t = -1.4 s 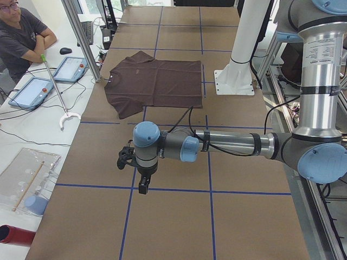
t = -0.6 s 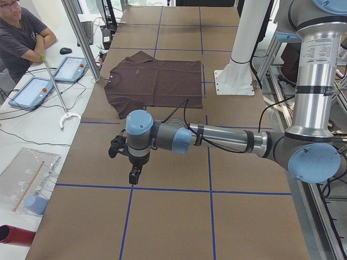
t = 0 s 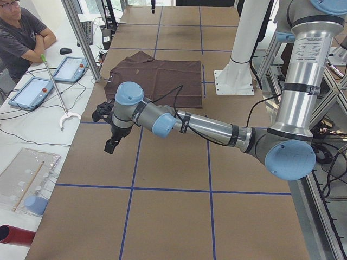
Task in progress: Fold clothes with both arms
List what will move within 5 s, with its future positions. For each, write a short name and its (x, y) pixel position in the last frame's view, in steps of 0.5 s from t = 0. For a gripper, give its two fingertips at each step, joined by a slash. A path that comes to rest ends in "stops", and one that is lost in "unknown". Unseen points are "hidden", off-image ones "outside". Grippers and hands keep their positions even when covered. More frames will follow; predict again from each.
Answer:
robot's left gripper: (112, 153)/(123, 138) (110, 144)/(121, 130) (107, 136)/(117, 122) (106, 133)/(116, 119) (106, 133)/(116, 119) (106, 133)/(116, 119) (106, 133)/(116, 119) (106, 133)/(116, 119) (106, 133)/(116, 119) stops
robot's right gripper: (155, 13)/(154, 9) (147, 23)/(146, 20) (141, 40)/(142, 35) (142, 50)/(143, 45) (141, 53)/(141, 48) (142, 54)/(142, 49) (141, 54)/(141, 52) (138, 53)/(138, 53) (133, 54)/(133, 54) (134, 62)/(134, 62) (135, 64)/(135, 61)

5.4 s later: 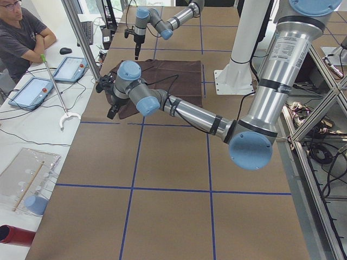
robot's left gripper: (114, 114)/(122, 101) (128, 104)/(131, 92) (125, 112)/(127, 102) (122, 118)/(124, 108) (121, 119)/(122, 111) (120, 119)/(122, 110) (120, 119)/(121, 111) (120, 119)/(121, 112) (120, 116)/(120, 115) (118, 106)/(118, 106) (122, 89)/(122, 89)
robot's right gripper: (138, 58)/(139, 53) (143, 46)/(146, 41) stops

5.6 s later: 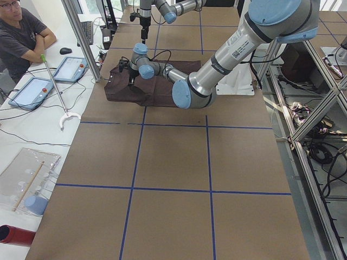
robot's left gripper: (130, 86)/(130, 86) (129, 86)/(129, 85) (129, 87)/(130, 79) (135, 89)/(137, 79) (145, 94)/(147, 84) (148, 97)/(150, 86) stops
robot's right gripper: (144, 45)/(147, 40) (144, 45)/(147, 40) (145, 44)/(147, 40) (156, 47)/(159, 42) (178, 54)/(180, 49) (195, 63)/(197, 57) (198, 64)/(199, 58) (198, 64)/(200, 59) (198, 64)/(200, 59) (198, 64)/(200, 60) (199, 64)/(200, 62)

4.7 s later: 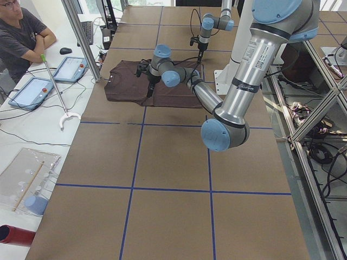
robot's left gripper: (148, 97)/(151, 86) (148, 97)/(151, 86) (149, 97)/(152, 86) (178, 94)/(174, 83) (198, 99)/(193, 90) (205, 106)/(199, 99) (207, 108)/(201, 100) (206, 107)/(201, 101) (205, 108)/(201, 102) (203, 107)/(201, 104) (201, 105)/(201, 105)
robot's right gripper: (199, 64)/(200, 61) (199, 63)/(200, 62) (198, 61)/(199, 61) (197, 60)/(197, 60) (196, 59)/(196, 59) (195, 58)/(195, 58) (195, 57)/(195, 57) stops

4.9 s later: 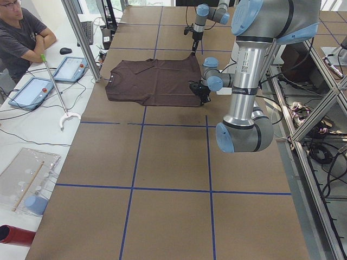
dark brown T-shirt: (155, 82) (160, 80) (165, 79) (171, 78) (166, 78) (162, 79) (157, 79) (152, 80) (151, 80) (149, 80) (147, 80)
robot's left gripper: (202, 105)/(202, 105) (200, 102)/(200, 102) (201, 97)/(201, 97) (215, 85)/(215, 85) (214, 82)/(214, 82) (187, 83)/(187, 83) (163, 88)/(162, 88) (149, 89)/(149, 89) (135, 93)/(135, 93) (125, 95)/(125, 95) (122, 93)/(122, 92)
robot's right gripper: (194, 56)/(194, 56) (193, 53)/(193, 53) (199, 49)/(199, 49) (208, 43)/(208, 43) (201, 42)/(201, 42) (182, 42)/(182, 42) (166, 44)/(166, 44) (155, 45)/(155, 45) (149, 47)/(149, 47) (142, 49)/(142, 48) (139, 49)/(139, 49)

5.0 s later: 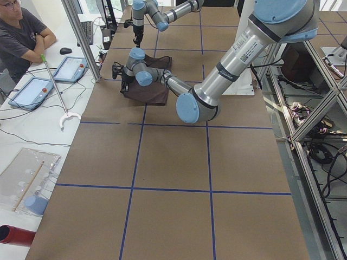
dark brown T-shirt: (147, 80) (147, 81) (147, 81) (146, 82) (146, 82) (148, 81) (153, 78) (159, 74) (175, 69) (187, 66) (187, 66)
robot's left gripper: (122, 93)/(122, 92) (122, 92)/(122, 89) (123, 93)/(123, 83) (125, 89)/(125, 78) (126, 88)/(126, 77) (126, 88)/(126, 78) (127, 88)/(126, 78) (127, 86)/(127, 75) (131, 82)/(130, 71) (139, 82)/(139, 71) (171, 85)/(168, 75)
robot's right gripper: (139, 49)/(139, 49) (139, 48)/(139, 48) (141, 48)/(144, 45) (159, 54)/(162, 48) (169, 61)/(171, 55) (169, 62)/(171, 57) (170, 61)/(170, 60) (180, 56)/(180, 56) (210, 52)/(210, 52) (220, 54)/(220, 50) (197, 49)/(200, 45)

